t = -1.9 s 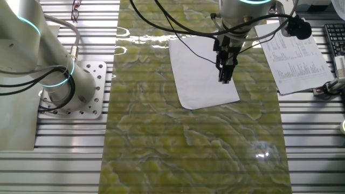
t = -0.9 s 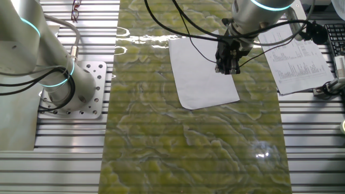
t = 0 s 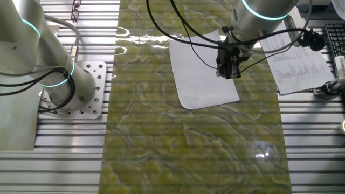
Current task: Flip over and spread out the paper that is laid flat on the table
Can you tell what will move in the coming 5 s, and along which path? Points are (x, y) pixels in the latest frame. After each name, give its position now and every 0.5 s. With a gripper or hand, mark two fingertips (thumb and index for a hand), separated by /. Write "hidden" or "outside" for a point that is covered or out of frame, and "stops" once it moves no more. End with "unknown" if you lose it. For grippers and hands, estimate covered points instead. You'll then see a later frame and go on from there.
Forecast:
gripper: (219, 74)/(219, 74) (218, 74)/(218, 74) (215, 73)/(215, 73) (209, 76)/(209, 76) (207, 64)/(207, 64) (208, 60)/(208, 60) (214, 62)/(214, 62) (226, 67)/(226, 67) (242, 76)/(242, 76) (258, 90)/(258, 90) (268, 102)/(268, 102)

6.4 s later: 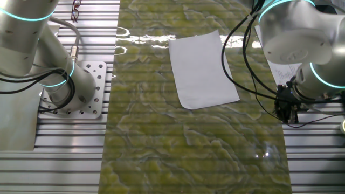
gripper: (270, 112)/(270, 112) (238, 103)/(238, 103) (209, 94)/(209, 94) (199, 91)/(199, 91) stops

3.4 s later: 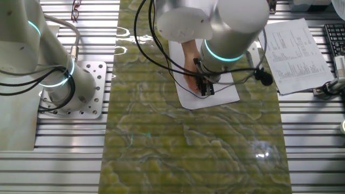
human hand: (205, 86)/(201, 94) (205, 86)/(202, 94) (205, 86)/(201, 95) (205, 87)/(201, 96) (203, 90)/(199, 100) (201, 93)/(196, 103) (198, 95)/(194, 105) outside outside outside outside
gripper: (199, 89)/(199, 89) (200, 89)/(200, 89) (200, 90)/(200, 90) (200, 90)/(200, 90) (199, 94)/(199, 94) (195, 96)/(196, 96) (192, 94)/(194, 103) (188, 93)/(193, 111) (189, 93)/(193, 110) (190, 94)/(192, 108) (190, 95)/(192, 105)

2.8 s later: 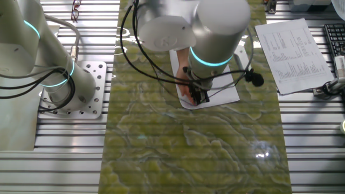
gripper: (194, 97)/(195, 99) (189, 95)/(193, 107) (189, 91)/(194, 111) (190, 94)/(193, 109) (189, 93)/(191, 108) (189, 94)/(191, 103) (190, 94)/(191, 99) (194, 95)/(195, 99) (203, 97)/(203, 98) (217, 99)/(217, 99) (235, 101)/(235, 102)

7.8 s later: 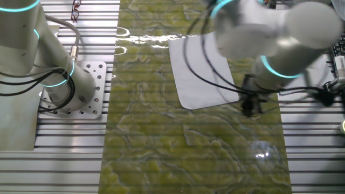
gripper: (239, 102)/(240, 111) (211, 95)/(212, 105) (185, 86)/(186, 96) (177, 84)/(178, 90) (180, 87)/(181, 92) (186, 91)/(188, 100) (188, 97)/(189, 103) (189, 102)/(189, 107) (189, 104)/(189, 114) (188, 106)/(188, 111) (188, 107)/(189, 112)

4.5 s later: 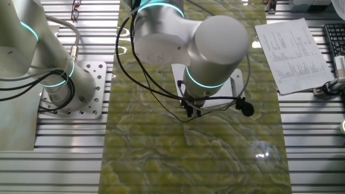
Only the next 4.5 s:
blank white paper sheet: (202, 70) (202, 70) (202, 70) (202, 70) (202, 70) (201, 69) (201, 68) (198, 70) (192, 76) (188, 78)
gripper: (188, 106)/(188, 111) (188, 107)/(189, 112) (188, 106)/(188, 112) (186, 106)/(186, 111) (186, 104)/(186, 110) (187, 106)/(187, 106) (191, 105)/(191, 105) (194, 103)/(194, 103) (195, 108)/(195, 108) (196, 105)/(196, 105)

